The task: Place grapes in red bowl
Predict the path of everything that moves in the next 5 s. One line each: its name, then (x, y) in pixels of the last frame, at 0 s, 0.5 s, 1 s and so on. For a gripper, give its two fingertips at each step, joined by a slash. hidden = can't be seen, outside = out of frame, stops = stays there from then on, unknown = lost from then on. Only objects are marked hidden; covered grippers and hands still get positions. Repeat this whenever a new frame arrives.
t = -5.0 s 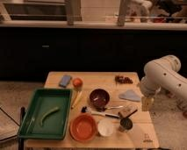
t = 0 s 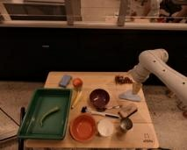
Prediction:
robot's right gripper: (133, 93)/(128, 75) (132, 92)/(127, 75) (131, 92)/(127, 75) (130, 92)/(126, 75) (128, 91)/(125, 74) (127, 91)/(124, 75) (126, 91)/(124, 75) (125, 92)/(123, 76) (125, 92)/(122, 77) (125, 93)/(122, 78) (124, 91)/(123, 76)

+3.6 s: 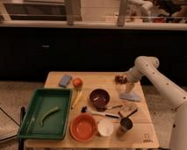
robot's right gripper: (126, 92)/(123, 76) (125, 92)/(122, 77) (125, 93)/(122, 78) (123, 91)/(123, 76) (122, 90)/(123, 75) (122, 89)/(125, 75) (123, 86)/(126, 77) (125, 83)/(125, 82) (125, 85)/(126, 81) (122, 88)/(124, 76) (121, 88)/(123, 74)

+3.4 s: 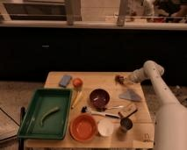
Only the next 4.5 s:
robot's right gripper: (124, 83)/(125, 81) (125, 84)/(125, 81) (122, 87)/(124, 76) (121, 88)/(123, 74) (120, 88)/(123, 74) (119, 86)/(121, 76) (121, 83)/(122, 81) (123, 80)/(124, 80) (123, 77)/(123, 76) (122, 73)/(122, 72)

